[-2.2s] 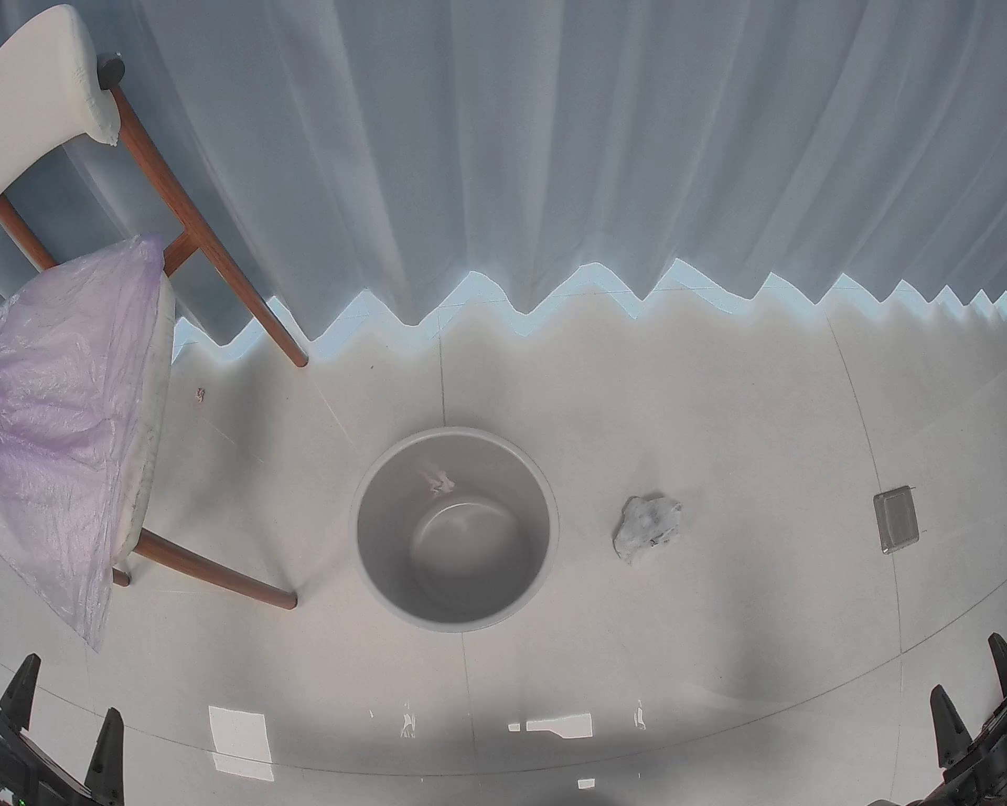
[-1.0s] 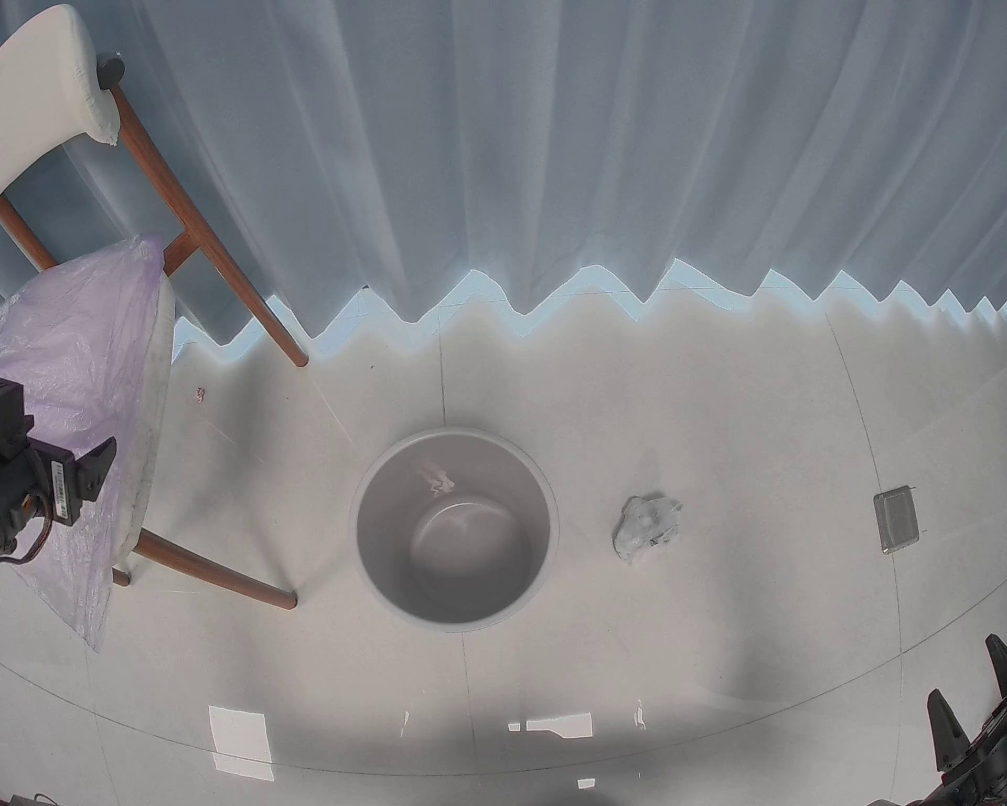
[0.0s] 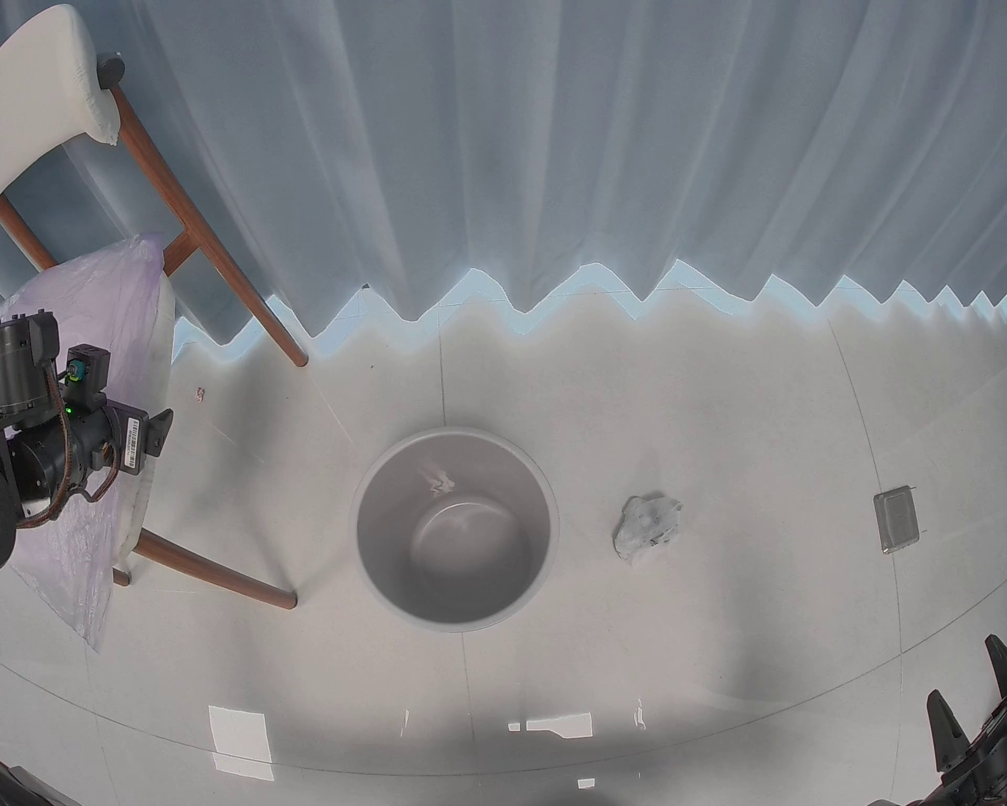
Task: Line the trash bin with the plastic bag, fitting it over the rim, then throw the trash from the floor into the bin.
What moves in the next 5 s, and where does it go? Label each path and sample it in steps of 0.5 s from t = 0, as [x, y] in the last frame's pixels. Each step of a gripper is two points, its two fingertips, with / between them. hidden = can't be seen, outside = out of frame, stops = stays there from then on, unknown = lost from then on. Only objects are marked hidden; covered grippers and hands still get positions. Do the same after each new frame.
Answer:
purple plastic bag: [76, 417] [76, 420] [150, 406] [225, 391] [308, 426] [397, 493] [404, 534] [392, 537] [423, 546] [468, 570] [476, 571]
robot's left gripper: [90, 389]/[164, 412] [119, 391]/[124, 392] [139, 352]/[142, 350] [236, 299]/[238, 294] [358, 403]/[357, 398] [368, 504]/[369, 501] [328, 506]/[328, 504] [354, 465]/[357, 466] [430, 357]/[435, 356] [464, 538]/[468, 541] [472, 544]/[476, 548]
robot's right gripper: [931, 699]/[984, 645] [931, 699]/[984, 645] [931, 699]/[984, 645] [931, 698]/[984, 645] [933, 696]/[985, 645] [933, 696]/[985, 644] [932, 696]/[985, 645] [931, 698]/[984, 645] [931, 698]/[984, 645] [929, 701]/[984, 644] [972, 652]/[1003, 594]

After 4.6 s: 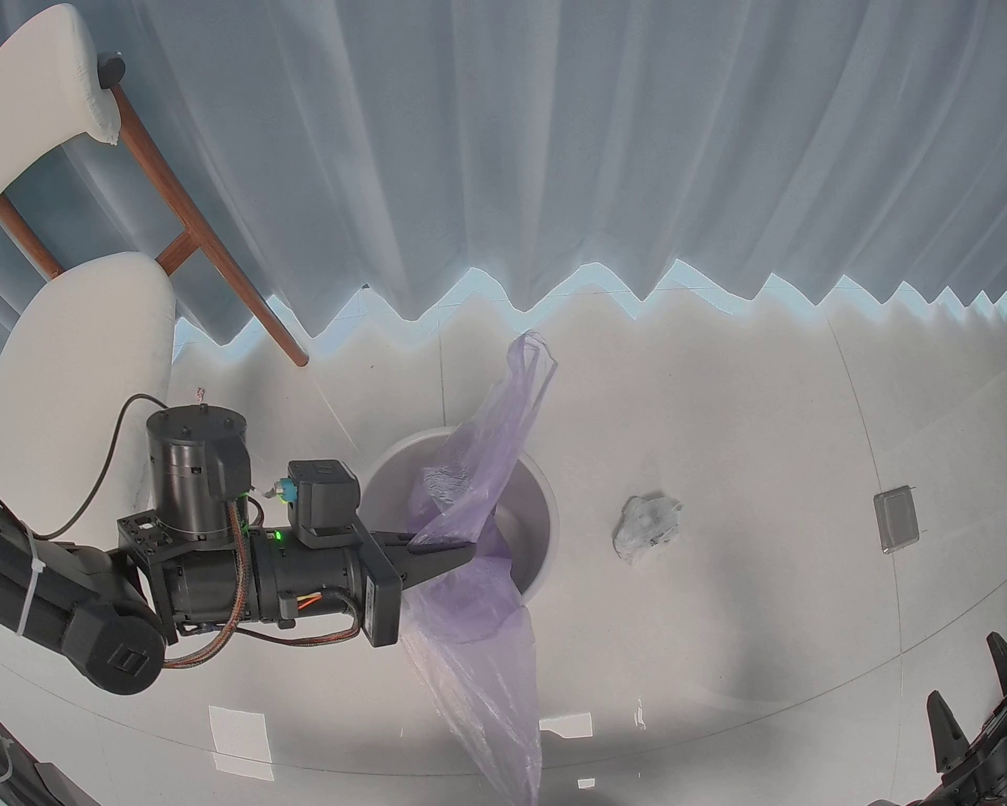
purple plastic bag: [477, 575] [476, 570] [472, 571] [456, 592] [441, 614] stops
robot's left gripper: [467, 541]/[470, 545] [472, 546]/[475, 550] [460, 554]/[464, 559] [444, 541]/[448, 545] [436, 571]/[440, 576] [437, 579]/[441, 584] [436, 574]/[440, 580] [434, 574]/[437, 579] stops
robot's right gripper: [930, 700]/[985, 643] [960, 645]/[983, 592] [794, 587]/[818, 588] [650, 537]/[704, 566] [576, 484]/[651, 531] [520, 480]/[602, 527] [493, 458]/[576, 507] [522, 439]/[600, 491] [527, 419]/[602, 473] [483, 464]/[564, 509] [523, 511]/[528, 514]

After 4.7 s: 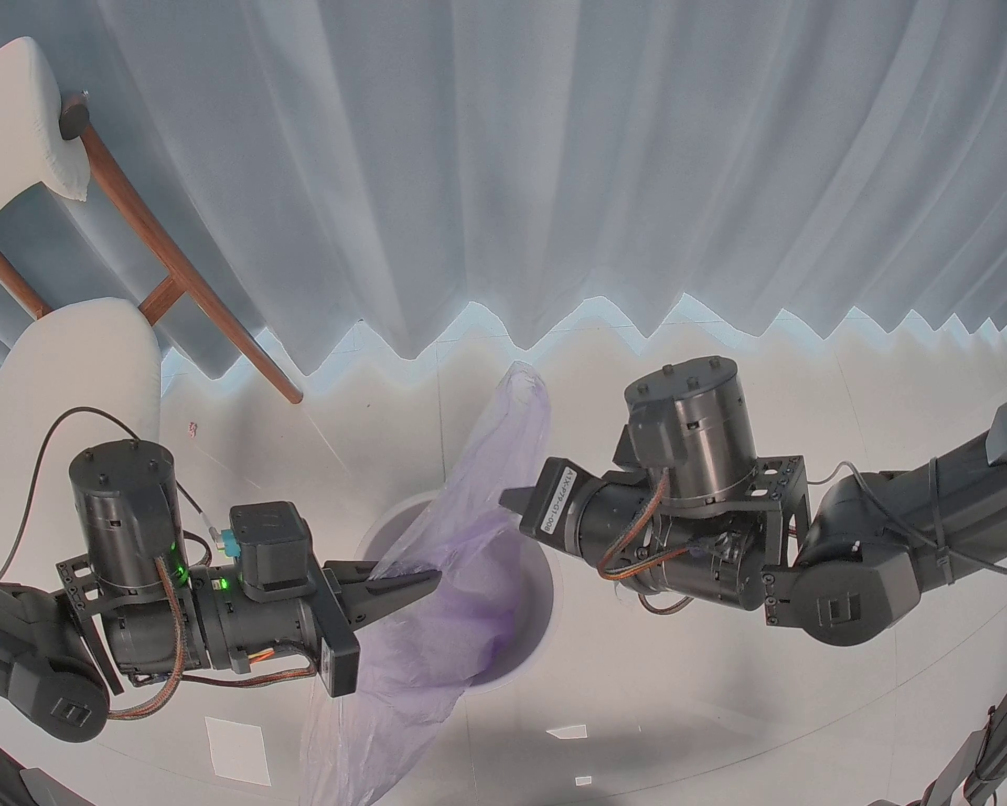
purple plastic bag: [433, 609] [438, 610] [443, 611] [445, 611] [451, 613] [467, 607] [477, 602] [478, 600] [480, 597] [484, 598] [486, 603]
robot's left gripper: [431, 568]/[435, 574] [432, 582]/[436, 588] [441, 589]/[445, 595] [440, 589]/[444, 595] [431, 581]/[451, 611] [345, 586]/[422, 655] [280, 634]/[348, 699] [268, 671]/[334, 743] [291, 650]/[359, 724] [312, 654]/[379, 730] [342, 639]/[407, 718]
robot's right gripper: [506, 506]/[533, 519] [537, 511]/[542, 514] [511, 509]/[598, 543] [515, 529]/[583, 552] [538, 538]/[544, 540] [555, 529]/[560, 531] [565, 525]/[570, 527] [570, 520]/[575, 522] stops

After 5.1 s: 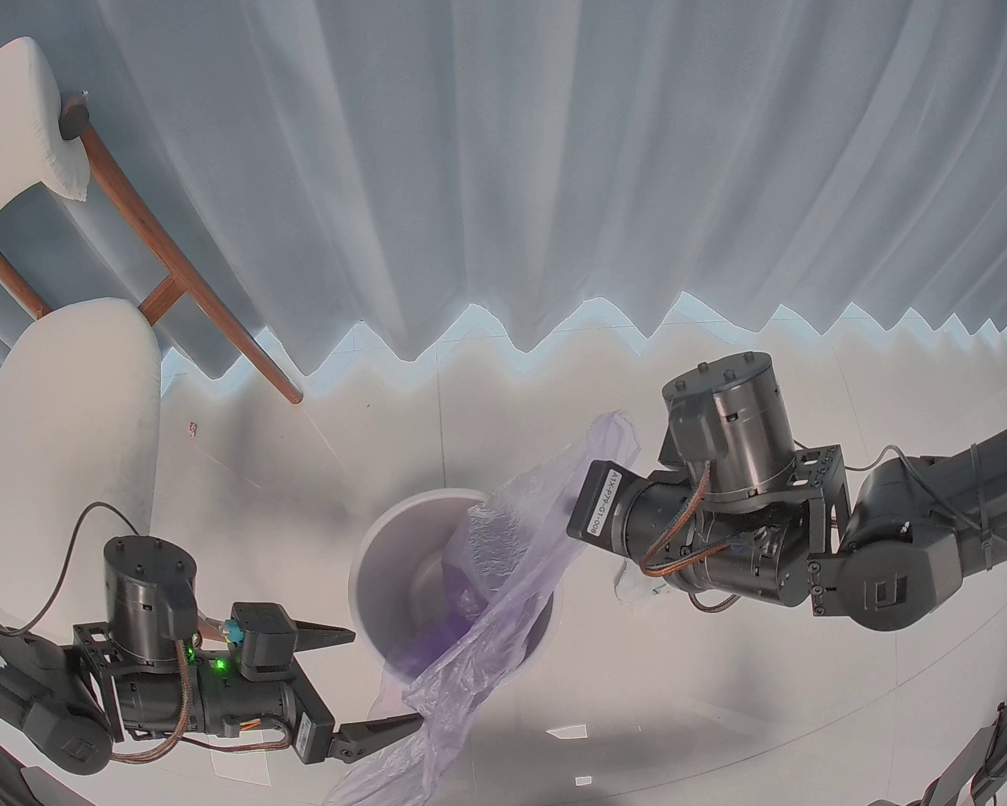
purple plastic bag: [486, 604] [487, 604] [486, 603] [476, 601] [467, 599] [448, 605] [430, 596] [435, 552] [438, 528] [436, 530] [436, 540]
robot's left gripper: [353, 635]/[418, 715] [371, 675]/[430, 764] [380, 670]/[441, 756] [408, 694]/[414, 702] [376, 651]/[380, 654] [302, 603]/[306, 604] [333, 582]/[337, 584] [329, 517]/[333, 518] [305, 532]/[309, 532] stops
robot's right gripper: [569, 514]/[574, 517] [573, 513]/[578, 515] [574, 513]/[579, 515] [589, 501]/[594, 503] [624, 511]/[629, 511] [544, 554]/[549, 553] [487, 541]/[492, 540] [536, 462]/[541, 462] [574, 454]/[578, 454] [526, 440]/[595, 460] [473, 498]/[567, 525]

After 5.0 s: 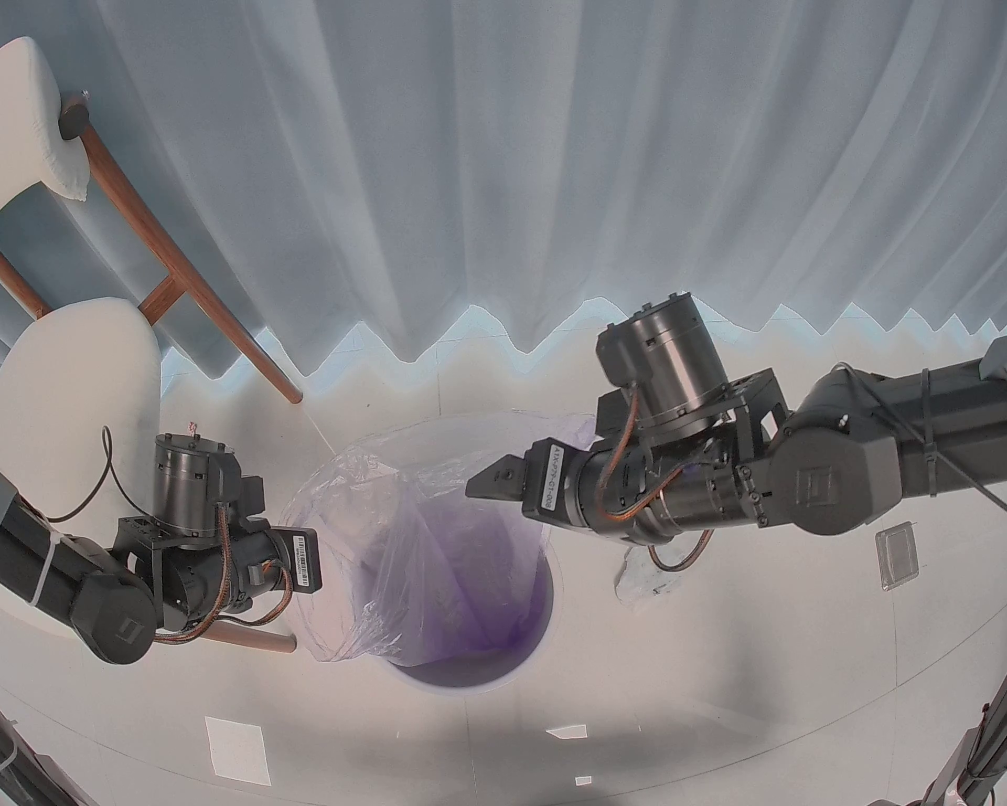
robot's left gripper: [309, 535]/[313, 535] [310, 533]/[314, 533] [309, 530]/[313, 531] [307, 525]/[311, 526] [307, 524]/[311, 525] [305, 524]/[310, 524] [308, 525]/[312, 525] [309, 526]/[313, 526] [310, 525]/[314, 525] [309, 523]/[314, 524] [288, 532]/[292, 532]
robot's right gripper: [473, 498]/[567, 525] [409, 474]/[507, 509] [386, 497]/[486, 527] [415, 471]/[515, 512] [435, 513]/[533, 553] [451, 499]/[562, 543] [482, 569]/[579, 599] [439, 434]/[533, 491] [458, 450]/[545, 501] [476, 476]/[543, 511] [554, 568]/[560, 570]

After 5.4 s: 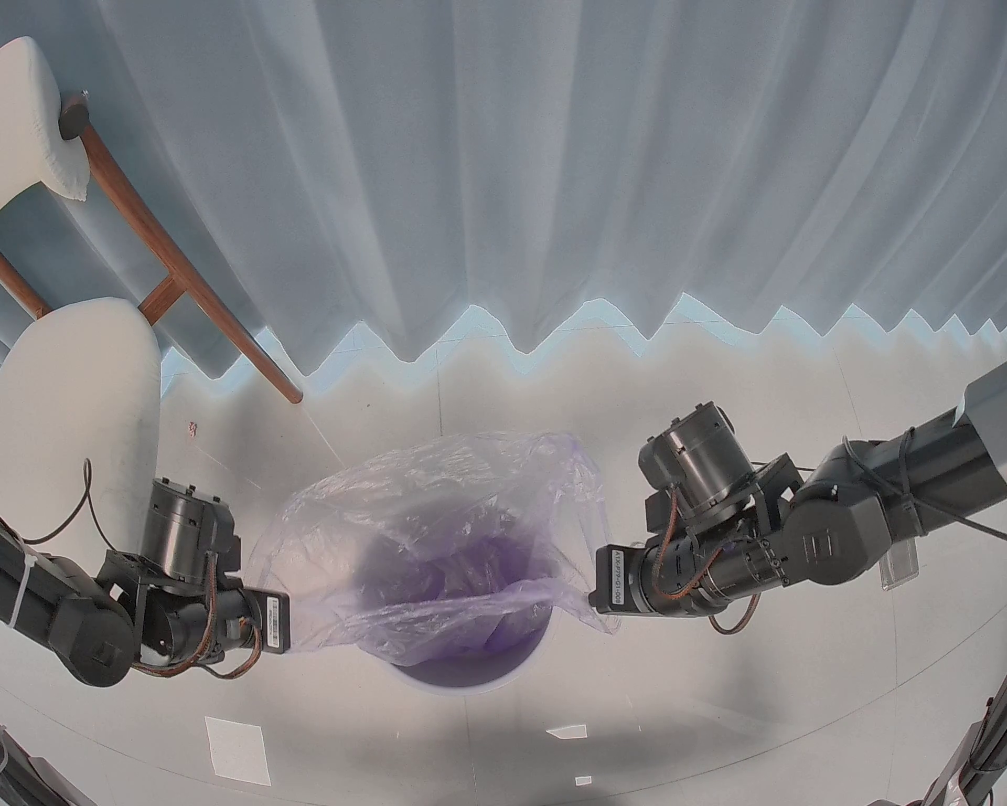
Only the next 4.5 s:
purple plastic bag: [436, 551] [444, 608] [453, 620] [459, 638] stops
robot's left gripper: [271, 600]/[276, 601] [269, 651]/[273, 652] [286, 643]/[290, 644] [302, 647]/[306, 648] [301, 668]/[305, 669] [296, 648]/[300, 649] [305, 627]/[355, 651] [284, 610]/[360, 652] [312, 599]/[385, 652] [332, 599]/[355, 618]
robot's right gripper: [593, 607]/[598, 608] [610, 654]/[614, 654] [610, 659]/[615, 659] [610, 667]/[614, 667] [620, 685]/[625, 684] [627, 682]/[631, 681] [612, 657]/[634, 655] [590, 678]/[664, 664] [575, 673]/[650, 639] [568, 662]/[623, 635]

